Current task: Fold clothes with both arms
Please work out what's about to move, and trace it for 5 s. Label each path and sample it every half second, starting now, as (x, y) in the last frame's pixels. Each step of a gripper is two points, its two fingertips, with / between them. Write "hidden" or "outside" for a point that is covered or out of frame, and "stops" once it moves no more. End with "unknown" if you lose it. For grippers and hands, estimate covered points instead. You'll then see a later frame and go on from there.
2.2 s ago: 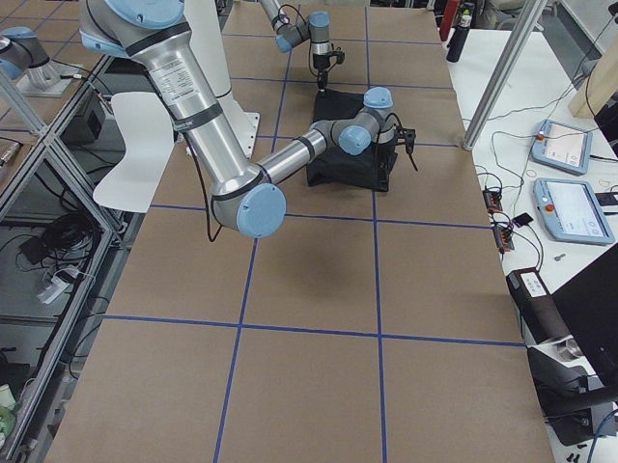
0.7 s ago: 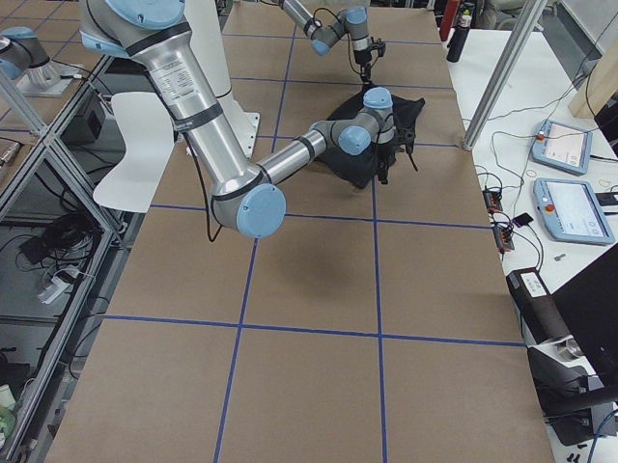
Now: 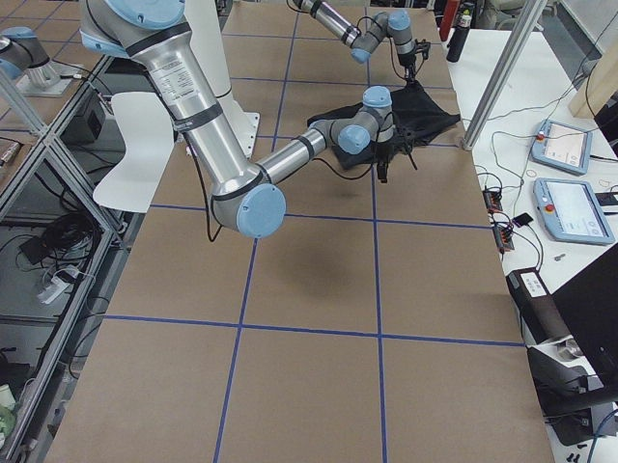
black shirt: (384, 124) (384, 124) (384, 124) (384, 124) (384, 124) (383, 124) (383, 124) (383, 124) (375, 127) (365, 130) (357, 132)
robot's left gripper: (413, 86)/(413, 88) (412, 67)/(408, 74) (404, 56)/(397, 65) stops
robot's right gripper: (386, 163)/(384, 182) (383, 158)/(381, 176) (386, 144)/(385, 162) (387, 148)/(386, 164) (386, 151)/(385, 163) (384, 151)/(384, 162) (383, 151)/(383, 161) (384, 155)/(384, 157) (376, 150)/(376, 151) (337, 137)/(337, 138) (322, 140)/(322, 140)

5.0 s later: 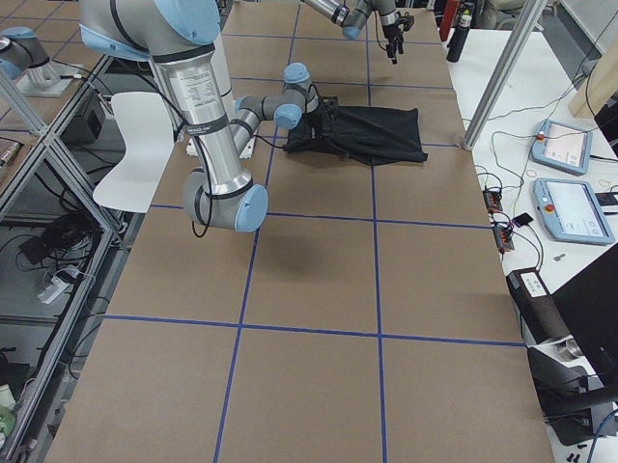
robot's right gripper: (322, 140)/(322, 141) (327, 136)/(326, 147) (334, 129)/(332, 143) (347, 128)/(349, 138) (351, 139)/(356, 147) (350, 145)/(355, 151) (349, 159)/(356, 165) (349, 162)/(357, 169) (346, 157)/(353, 168) (338, 155)/(344, 169) (327, 143)/(329, 155)

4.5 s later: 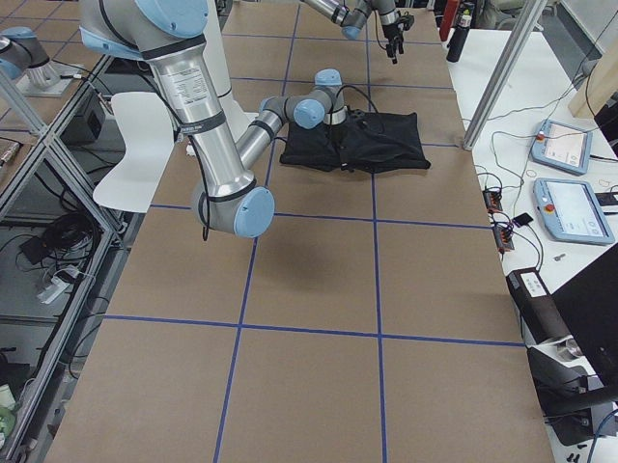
robot's right gripper: (338, 156)/(344, 170) (327, 143)/(329, 156) (323, 150)/(324, 158) (320, 156)/(321, 162) (318, 160)/(320, 166) (316, 165)/(318, 170) (312, 172)/(314, 178) (320, 160)/(322, 167) (350, 146)/(353, 156) (375, 149)/(378, 161) (388, 158)/(392, 169)

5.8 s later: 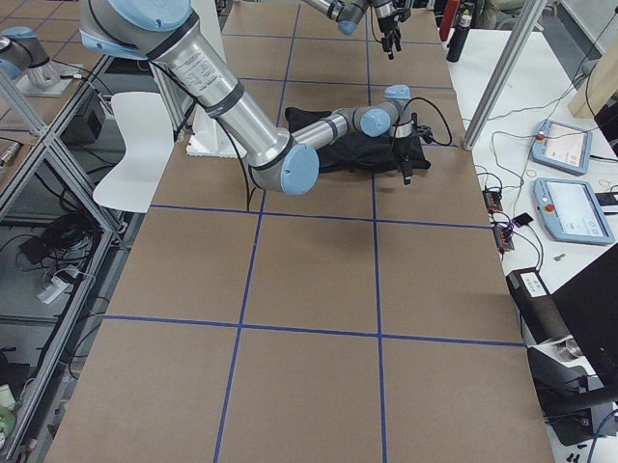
robot's left gripper: (399, 53)/(392, 61) (386, 53)/(383, 58) (349, 67)/(348, 70) (316, 89)/(318, 90) (301, 102)/(307, 103) (290, 110)/(295, 114) (289, 113)/(293, 116) (292, 116)/(293, 116) stops
robot's right gripper: (400, 172)/(406, 184) (390, 158)/(394, 173) (351, 144)/(351, 161) (319, 138)/(316, 155) (312, 135)/(309, 152) (312, 134)/(309, 151) (312, 132)/(309, 150) (311, 132)/(309, 150) (311, 132)/(309, 150) (312, 134)/(309, 151) (316, 141)/(313, 158)

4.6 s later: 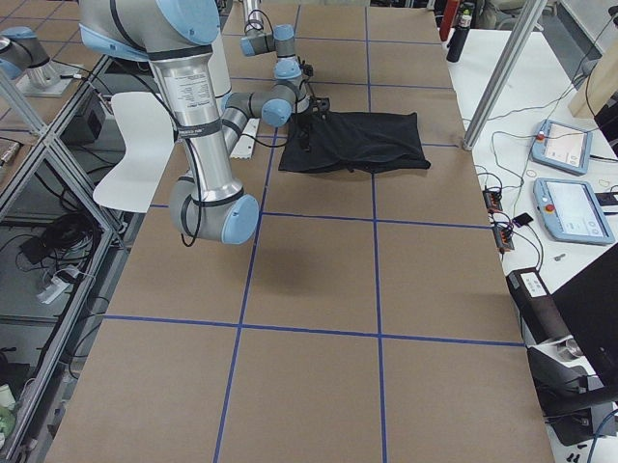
black shirt: (352, 142) (352, 142) (352, 142) (352, 142) (352, 142) (352, 141) (352, 141) (352, 141) (352, 140) (349, 138) (340, 136)
robot's left gripper: (294, 115)/(294, 115) (293, 115)/(294, 115) (293, 114)/(293, 114) (293, 114)/(293, 114) (293, 114)/(293, 114) (293, 114)/(293, 114) (293, 114)/(293, 114) (293, 114)/(293, 114) (292, 113)/(293, 113) (289, 104)/(289, 104) (281, 83)/(281, 83)
robot's right gripper: (312, 134)/(309, 152) (317, 143)/(315, 160) (322, 152)/(319, 168) (324, 156)/(321, 171) (323, 159)/(321, 171) (321, 160)/(319, 171) (320, 161)/(319, 171) (320, 165)/(320, 166) (320, 161)/(320, 162) (316, 149)/(316, 150) (296, 132)/(296, 133)

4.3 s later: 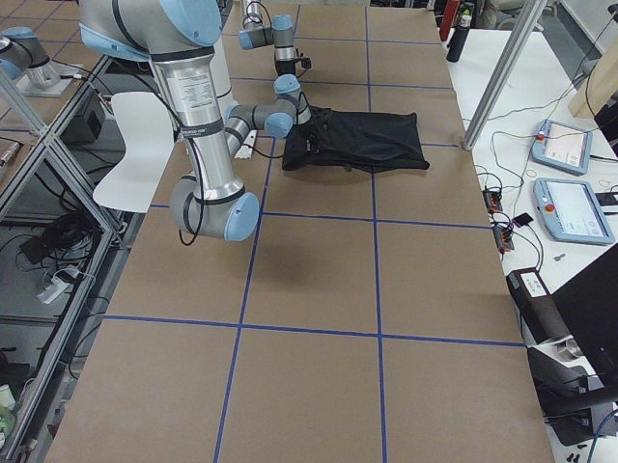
black shirt: (351, 139) (343, 137) (335, 135) (334, 134) (342, 134) (349, 134) (354, 137) (359, 140) (363, 142) stops
robot's left gripper: (290, 109)/(291, 109) (285, 91)/(285, 91) (281, 81)/(281, 81) (309, 86)/(309, 86) (334, 82)/(334, 83) (356, 83)/(356, 83) (371, 90)/(372, 90) (380, 103)/(380, 104) (390, 112)/(390, 112) (392, 92)/(397, 98) (380, 71)/(380, 78)
robot's right gripper: (319, 154)/(319, 155) (303, 138)/(303, 139) (293, 129)/(293, 129) (306, 131)/(306, 131) (324, 131)/(324, 132) (339, 136)/(339, 136) (354, 144)/(354, 145) (367, 150)/(367, 150) (379, 155)/(378, 156) (390, 143)/(387, 153) (375, 114)/(372, 132)

